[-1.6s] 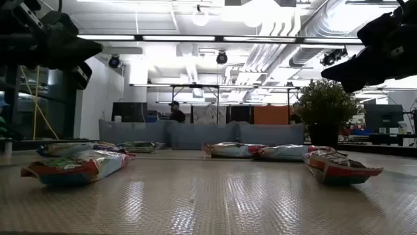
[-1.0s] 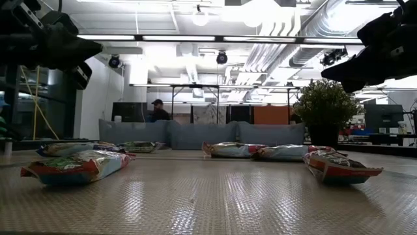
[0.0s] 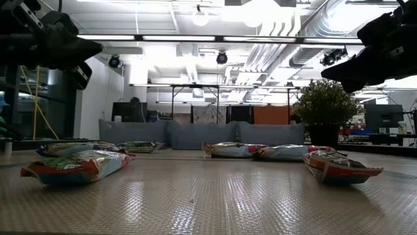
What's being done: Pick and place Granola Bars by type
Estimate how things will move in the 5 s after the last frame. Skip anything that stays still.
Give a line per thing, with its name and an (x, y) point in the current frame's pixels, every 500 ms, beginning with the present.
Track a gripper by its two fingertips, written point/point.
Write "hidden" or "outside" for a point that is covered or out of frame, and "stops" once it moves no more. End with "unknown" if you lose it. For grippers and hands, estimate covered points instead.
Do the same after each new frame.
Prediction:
robot's right gripper: (323, 74)/(323, 74) (323, 74)/(323, 74) (323, 74)/(323, 74) (323, 74)/(323, 74) (323, 74)/(323, 74) (325, 61)/(325, 61) (333, 25)/(332, 25) outside (348, 4)/(339, 15) (400, 28)/(390, 45) outside

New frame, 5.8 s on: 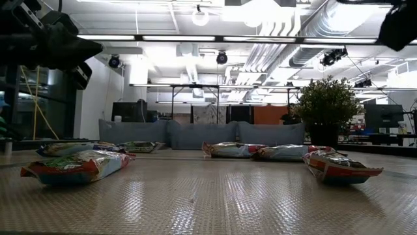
silver-backed granola bar: hidden hidden hidden hidden hidden hidden hidden hidden (412, 163) (352, 118) (282, 77)
robot's right gripper: outside outside outside outside outside outside outside outside outside (344, 104)/(345, 114) (285, 48)/(286, 57)

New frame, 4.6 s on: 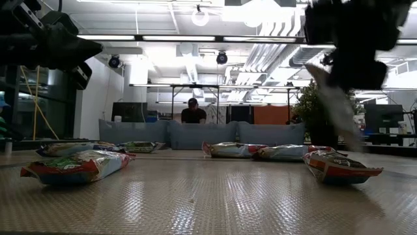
silver-backed granola bar: (338, 106) (280, 75) (271, 64) (258, 54) hidden hidden hidden (227, 20) (242, 37) (243, 66) (225, 96)
robot's right gripper: (326, 85)/(327, 96) (283, 47)/(284, 55) (278, 47)/(278, 47) (259, 17)/(259, 17) outside outside outside outside (245, 34)/(245, 34) (248, 62)/(248, 62) (210, 87)/(210, 87)

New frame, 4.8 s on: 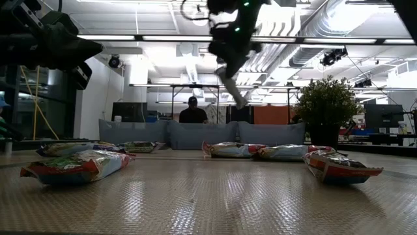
silver-backed granola bar: (231, 87) (215, 110) (203, 129) (199, 134) (194, 144) stops
robot's right gripper: (227, 79)/(227, 79) (202, 103)/(202, 103) (205, 126)/(205, 126) (198, 127)/(199, 126) (199, 116)/(205, 113) (192, 59)/(193, 71) (235, 45)/(238, 65) (332, 107)/(332, 116) (284, 130)/(301, 137) (289, 143)/(306, 148) (280, 156)/(297, 160)

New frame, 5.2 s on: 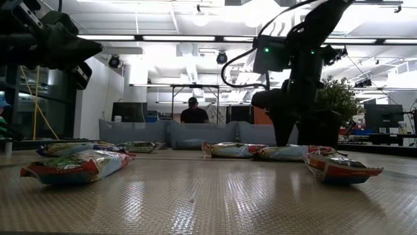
foil-wrapped granola bar: hidden hidden hidden hidden hidden (261, 129) (231, 79) hidden hidden hidden (197, 20)
robot's right gripper: (280, 158)/(296, 162) (284, 163)/(297, 164) (286, 163)/(297, 164) (287, 163)/(294, 164) (283, 160)/(288, 161) (260, 140)/(265, 142) (221, 83)/(222, 86) outside outside outside (189, 18)/(191, 19)

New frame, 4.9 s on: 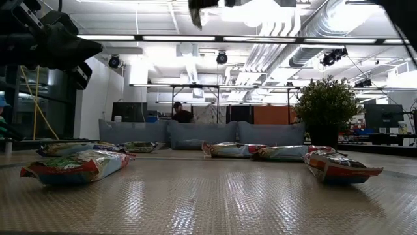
foil-wrapped granola bar: (195, 9) (203, 63) (206, 90) (210, 111) (216, 118) hidden hidden hidden hidden hidden hidden
robot's right gripper: (190, 7)/(192, 8) (198, 63)/(200, 63) (201, 102)/(202, 101) (205, 114)/(205, 113) (212, 121)/(212, 120) (211, 120)/(211, 120) (201, 106)/(202, 106) (192, 61)/(193, 68) (207, 32)/(203, 50) (228, 47)/(221, 63) (236, 79)/(231, 83)

